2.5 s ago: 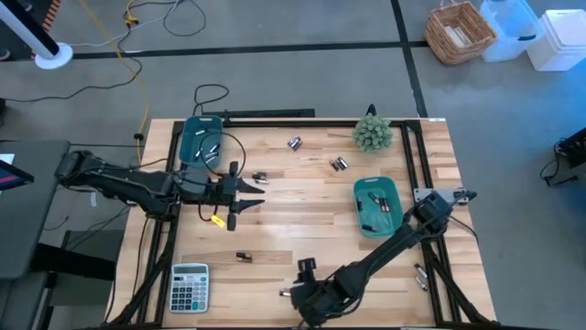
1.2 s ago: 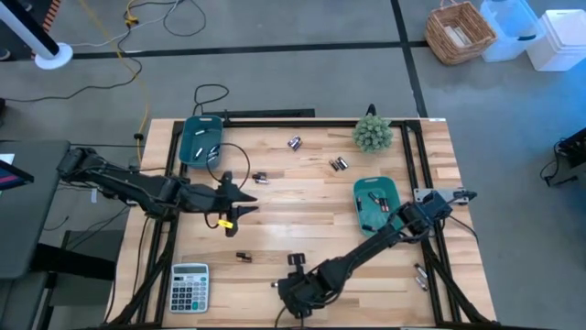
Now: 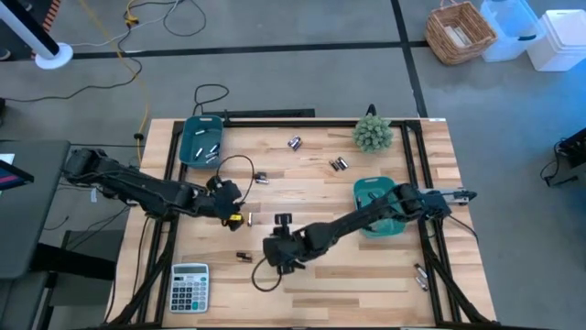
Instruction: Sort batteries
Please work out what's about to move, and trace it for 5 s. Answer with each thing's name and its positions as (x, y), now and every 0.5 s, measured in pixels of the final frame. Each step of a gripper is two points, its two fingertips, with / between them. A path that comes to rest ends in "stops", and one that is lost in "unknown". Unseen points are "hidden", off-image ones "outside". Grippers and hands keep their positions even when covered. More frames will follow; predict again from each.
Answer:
robot's left gripper: (242, 196)/(245, 202) (247, 207)/(253, 214) (246, 214)/(251, 221) (246, 215)/(249, 224) (228, 229)/(226, 242) (223, 233)/(221, 246) (225, 236)/(224, 239) (227, 232)/(227, 234) (228, 213)/(228, 215) (230, 175)/(231, 177) (216, 142)/(218, 143)
robot's right gripper: (271, 246)/(270, 235) (276, 228)/(276, 215) (277, 228)/(277, 215) (278, 229)/(277, 217) (278, 232)/(277, 219) (278, 232)/(278, 219) (278, 232)/(278, 219) (278, 232)/(277, 220) (278, 231)/(277, 220) (279, 227)/(278, 215) (305, 204)/(305, 191)

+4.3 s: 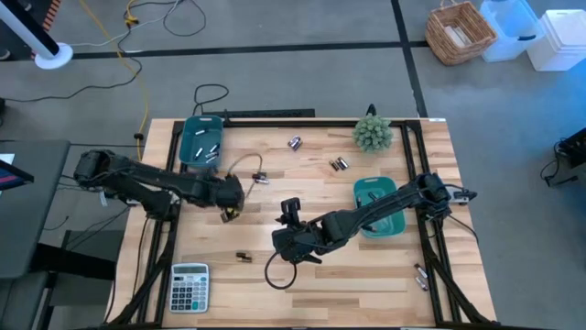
robot's left gripper: (228, 190)/(229, 192) (224, 152)/(226, 153) (213, 135)/(216, 136) (210, 136)/(214, 139) (215, 134)/(224, 140) (256, 144)/(262, 153) (272, 160)/(276, 171) (272, 166)/(276, 177) stops
robot's right gripper: (278, 230)/(277, 219) (291, 214)/(290, 202) (333, 192)/(335, 178) (365, 196)/(369, 182) (368, 212)/(372, 199) (386, 243)/(390, 231) (401, 276)/(408, 267) (407, 287)/(416, 279) (411, 286)/(420, 280) (415, 285)/(424, 279) (417, 283)/(423, 272)

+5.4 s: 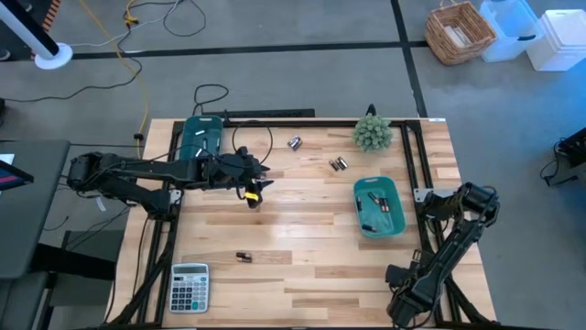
robot's left gripper: (270, 170)/(274, 181) (270, 169)/(274, 180) (270, 167)/(273, 178) (270, 166)/(274, 178) (270, 166)/(274, 178) (270, 166)/(274, 178) (269, 167)/(273, 178) (270, 169)/(274, 181) (271, 182)/(273, 193) (272, 185)/(273, 197) (263, 194)/(263, 206)
robot's right gripper: (417, 286)/(421, 273) (422, 287)/(425, 272) (423, 294)/(426, 279) (421, 295)/(424, 280) (420, 296)/(422, 284) (414, 291)/(414, 287) (413, 291)/(413, 289) (407, 292)/(407, 290) (389, 285)/(389, 282) (362, 275)/(362, 273) (330, 254)/(330, 252)

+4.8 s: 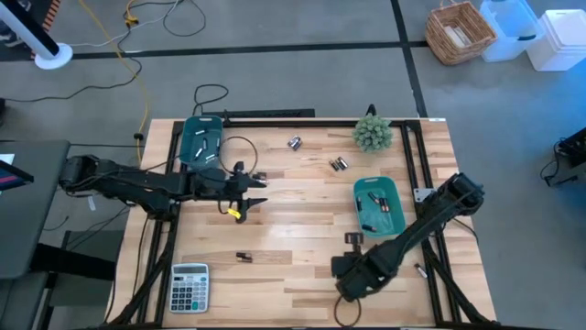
silver and black battery: hidden hidden (274, 211) (259, 197) (258, 197) (257, 196) (257, 194) (257, 194) (257, 195) (257, 195) (262, 184)
robot's left gripper: (267, 187)/(268, 198) (262, 202)/(260, 214) (257, 201)/(255, 214) (255, 194)/(255, 206) (257, 192)/(257, 204) (262, 191)/(262, 204) (262, 193)/(261, 207) (268, 194)/(268, 203) (268, 196)/(268, 200) (268, 197)/(268, 200) (267, 187)/(267, 190)
robot's right gripper: (344, 264)/(344, 262) (304, 239)/(304, 237) (271, 211)/(271, 209) (259, 200)/(259, 198) (257, 199)/(258, 197) (257, 199)/(258, 196) (257, 197)/(258, 195) (258, 197)/(258, 194) (258, 198)/(258, 196) (257, 202)/(258, 196) (264, 203)/(267, 186)

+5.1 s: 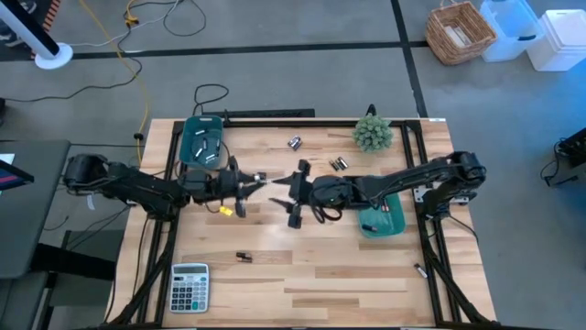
silver and black battery: (264, 181) hidden hidden hidden hidden (197, 139) stops
robot's left gripper: (266, 179)/(267, 182) (238, 133)/(240, 134) (215, 129)/(217, 130) (214, 134)/(227, 135) (259, 145)/(267, 157) (272, 169)/(276, 185) stops
robot's right gripper: (270, 199)/(273, 182) (302, 204)/(306, 188) (312, 214)/(315, 198) (312, 213)/(315, 197) (351, 221)/(352, 205) (397, 259)/(396, 244) (414, 271)/(417, 256) (416, 274)/(420, 260) (415, 276)/(420, 262) (413, 279)/(417, 267) (413, 278)/(415, 270)

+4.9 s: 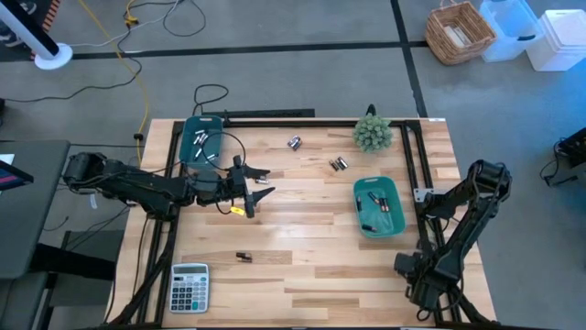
silver and black battery: hidden hidden hidden hidden hidden hidden hidden hidden (287, 214) (285, 209) (280, 200)
robot's left gripper: (271, 172)/(275, 188) (271, 172)/(275, 188) (271, 172)/(275, 188) (271, 172)/(275, 188) (271, 172)/(275, 188) (271, 172)/(275, 188) (271, 172)/(275, 188) (272, 175)/(276, 190) (275, 187)/(275, 203) (278, 194)/(276, 211) (282, 190)/(282, 207)
robot's right gripper: (413, 278)/(415, 269) (414, 277)/(415, 272) (413, 279)/(416, 267) (417, 283)/(421, 270) (419, 279)/(420, 274) (415, 276)/(415, 274) (403, 270)/(403, 269) (362, 263)/(362, 262) (298, 233)/(297, 232) (281, 200)/(281, 199) (276, 196)/(276, 194)

